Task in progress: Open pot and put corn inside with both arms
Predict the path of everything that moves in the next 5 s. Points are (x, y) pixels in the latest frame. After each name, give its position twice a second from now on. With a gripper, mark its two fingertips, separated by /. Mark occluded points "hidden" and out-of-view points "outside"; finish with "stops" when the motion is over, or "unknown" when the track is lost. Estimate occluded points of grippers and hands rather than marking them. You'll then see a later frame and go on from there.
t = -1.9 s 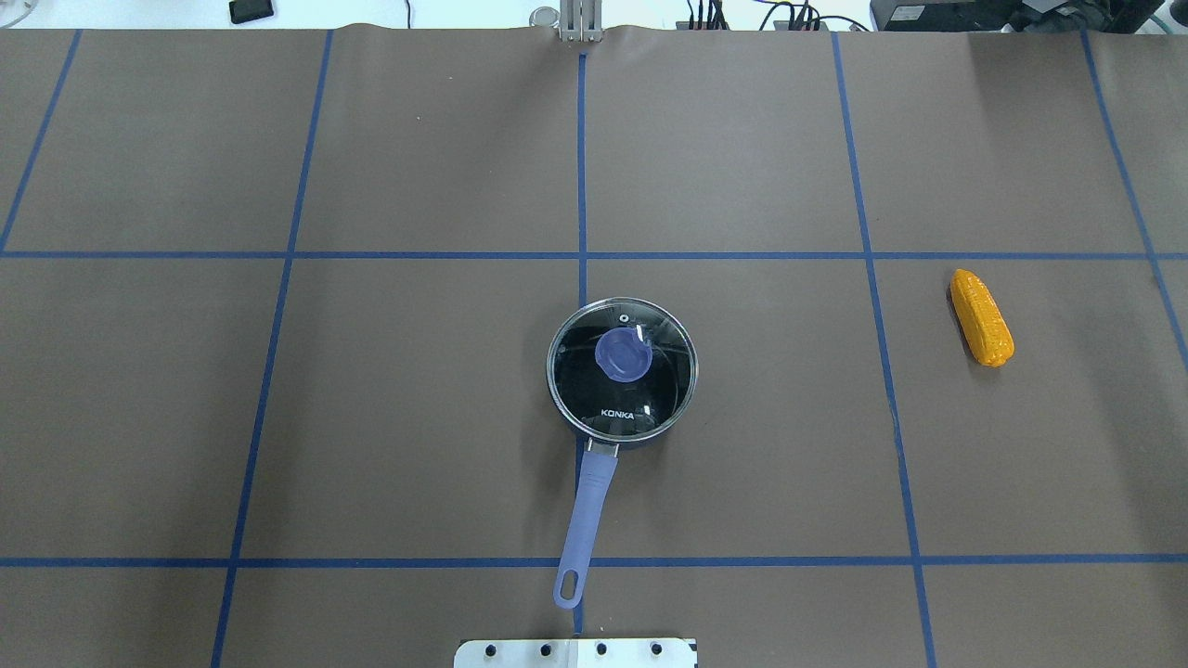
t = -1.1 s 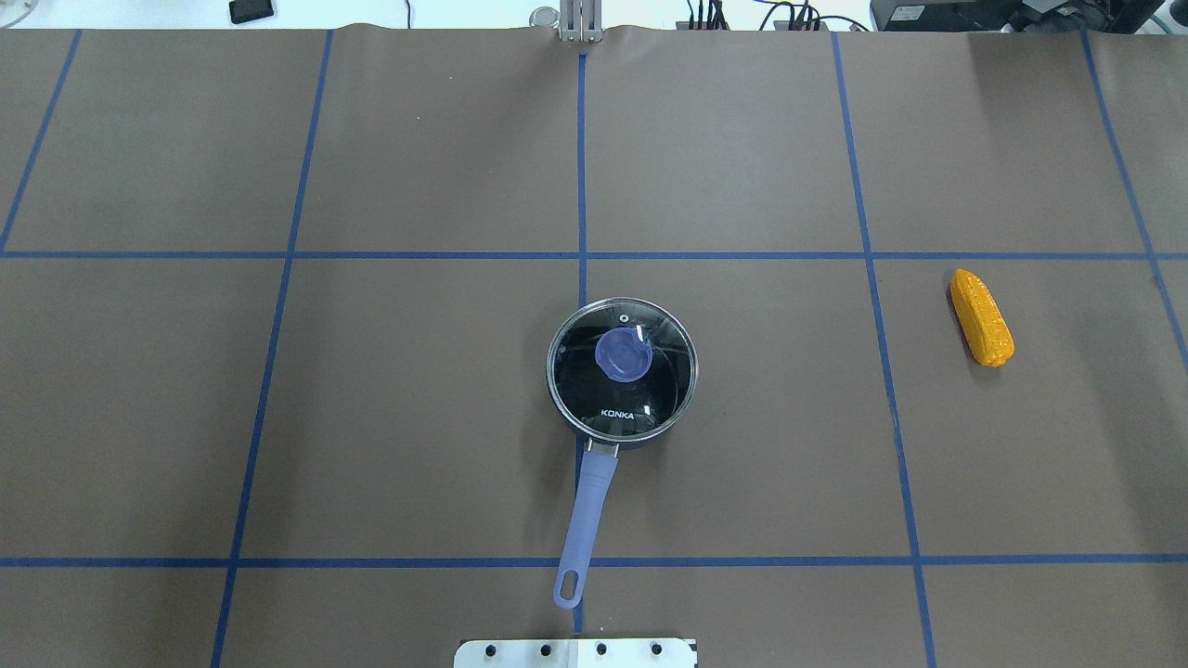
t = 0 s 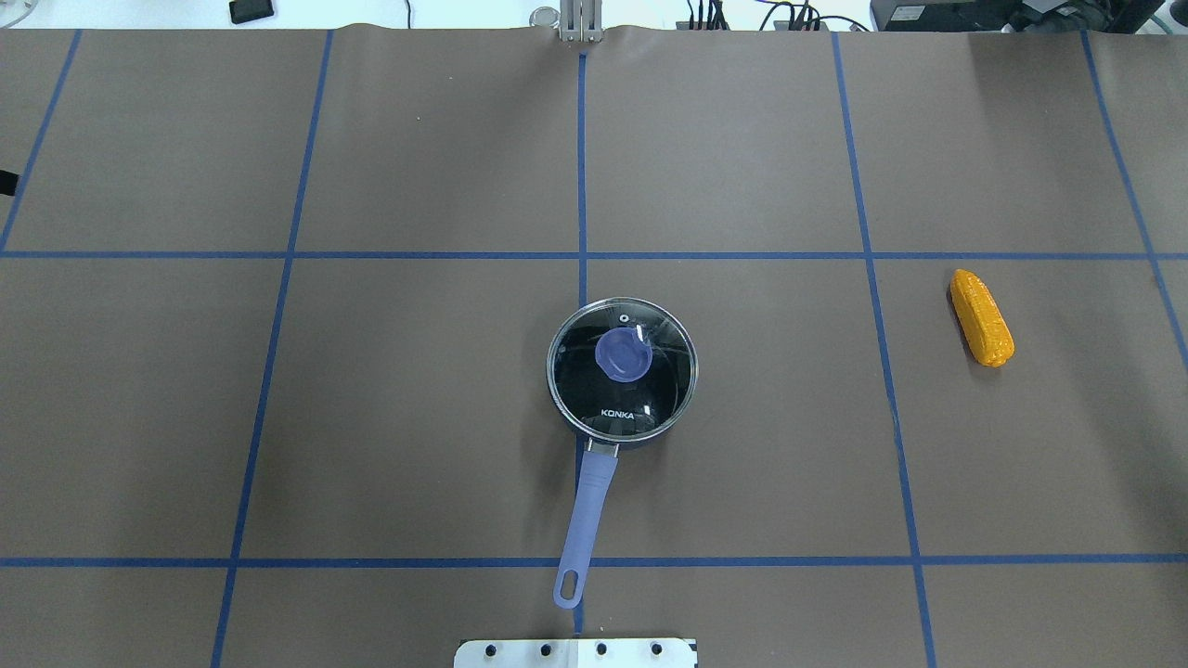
glass lid with blue knob: (622, 369) (622, 369) (622, 369) (622, 369) (622, 369) (622, 369) (622, 369) (625, 368) (575, 347) (508, 319) (333, 340)
robot's left gripper: outside/(10, 187) (185, 204)/(256, 216) (408, 270)/(490, 275) (571, 316)/(654, 314) (591, 355)/(671, 355) (593, 356)/(672, 357) (591, 352)/(669, 353) (592, 350)/(662, 351) (593, 336)/(648, 336) (499, 297)/(554, 302) (286, 305)/(337, 324)

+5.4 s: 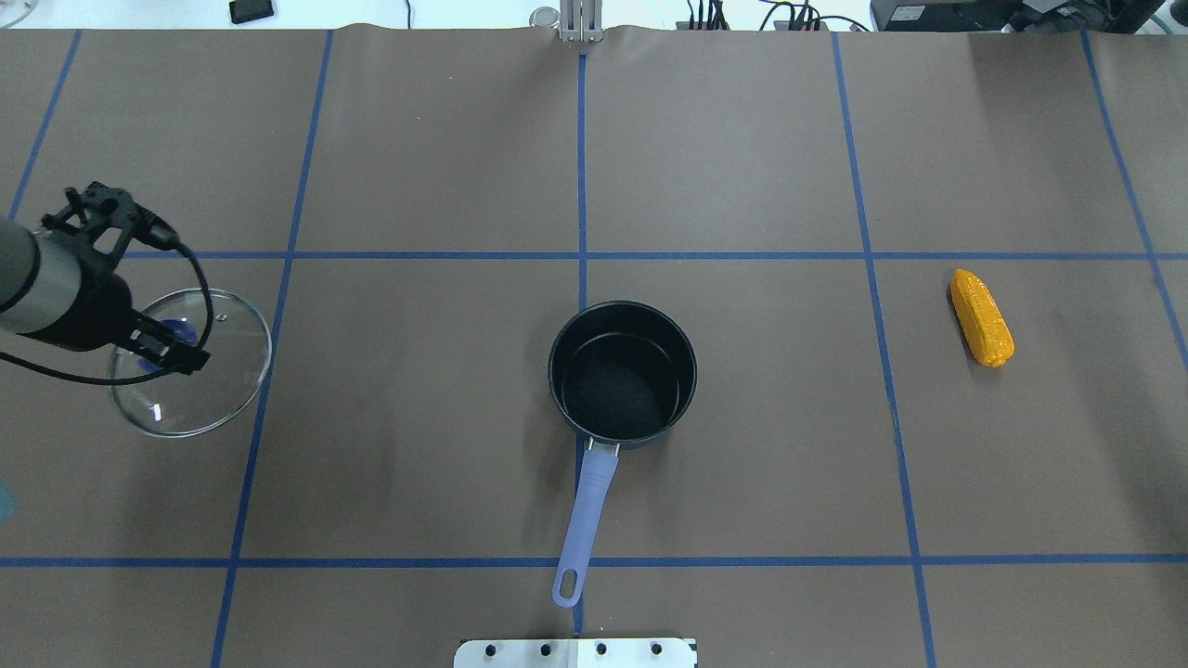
glass lid with blue knob: (189, 362) (125, 387) stops
yellow corn cob: (982, 317) (982, 317) (982, 317) (982, 317) (982, 317) (982, 317) (982, 317) (982, 317) (982, 317) (982, 317) (929, 292)
robot's left gripper: (158, 333)/(202, 360) (85, 366)/(120, 395) (86, 370)/(119, 398) (68, 353)/(117, 393) outside/(0, 324) outside outside stops
robot's right gripper: outside outside outside outside outside outside (1164, 256)/outside (1034, 287)/(1102, 278) (949, 290)/(1011, 279) (944, 305)/(992, 295) (935, 297)/(959, 291)

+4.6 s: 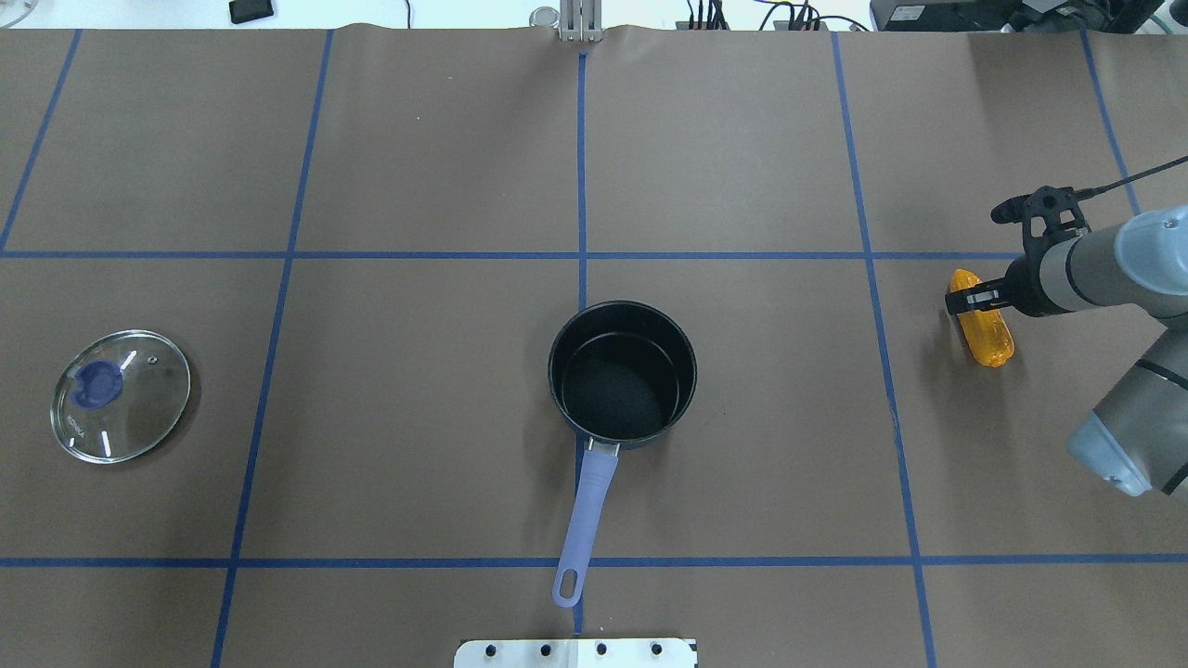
yellow corn cob: (982, 317) (921, 289) (847, 267) (684, 293) (655, 323) (627, 353) (601, 380) stops
robot's right gripper: (945, 306)/(988, 296) (929, 292)/(952, 287) (817, 248)/(842, 246) (663, 271)/(690, 275) (600, 311)/(639, 317) (613, 280)/(684, 290) (783, 197)/(855, 192) (1011, 173)/(1080, 157) outside outside outside

